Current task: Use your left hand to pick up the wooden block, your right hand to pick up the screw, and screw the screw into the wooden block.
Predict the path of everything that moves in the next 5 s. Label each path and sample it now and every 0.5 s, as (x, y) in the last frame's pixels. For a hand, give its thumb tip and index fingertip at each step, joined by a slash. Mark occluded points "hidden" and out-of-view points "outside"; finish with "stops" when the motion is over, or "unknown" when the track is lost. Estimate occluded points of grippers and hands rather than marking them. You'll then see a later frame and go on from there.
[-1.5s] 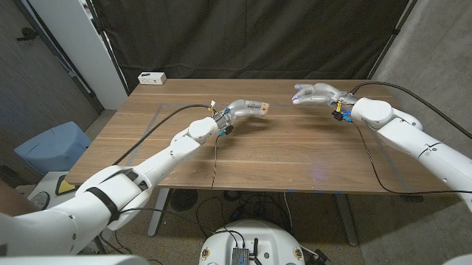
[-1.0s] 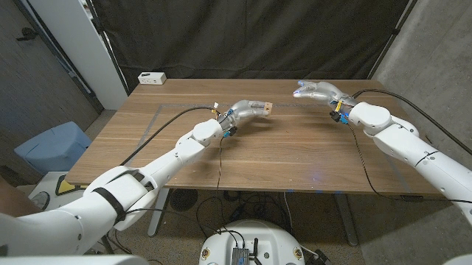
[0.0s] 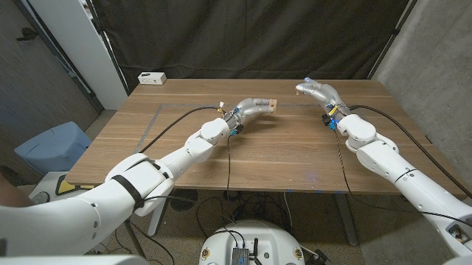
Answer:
wooden block with holes: (273, 105) (275, 105) (277, 105) (279, 105) (281, 105) (282, 106) (283, 106) stops
red-headed screw: (298, 91) (297, 90) (295, 89) (294, 88) (292, 88) (290, 88) stops
left robot hand: (273, 110)/(271, 102) (275, 109)/(273, 102) (277, 109)/(275, 102) (279, 108)/(277, 102) (281, 108)/(279, 102) (282, 110)/(280, 102) (283, 109)/(281, 102) stops
right robot hand: (296, 88)/(299, 87) (295, 87)/(298, 86) (295, 86)/(298, 85) (294, 85)/(297, 85) (291, 84)/(295, 84) (289, 84)/(293, 84) stops

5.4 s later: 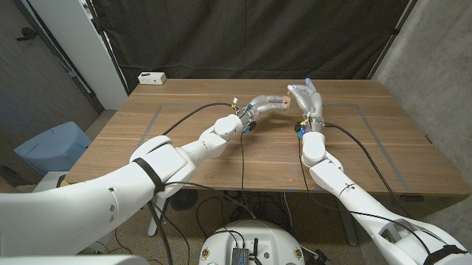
robot's right hand: (289, 87) (288, 87) (288, 88) (287, 89) (287, 90) (287, 90) (287, 92) (287, 92) stops

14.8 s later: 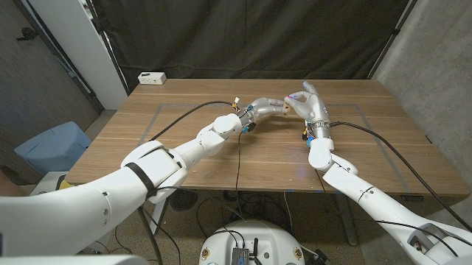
right robot hand: (285, 99)/(290, 96) (285, 99)/(290, 96) (285, 99)/(290, 95) (284, 99)/(291, 93) (284, 97)/(292, 90) (285, 95)/(293, 87) (284, 94)/(291, 86) stops

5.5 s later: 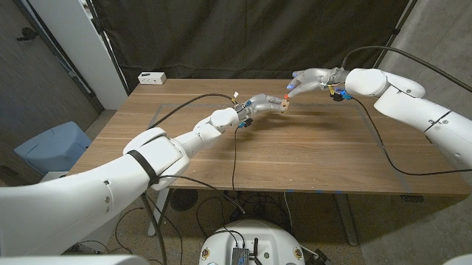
right robot hand: (288, 96)/(288, 88) (288, 95)/(287, 87) (289, 95)/(287, 88) (289, 97)/(287, 91) (289, 98)/(287, 92) (289, 98)/(287, 93) (288, 99)/(288, 94) stops

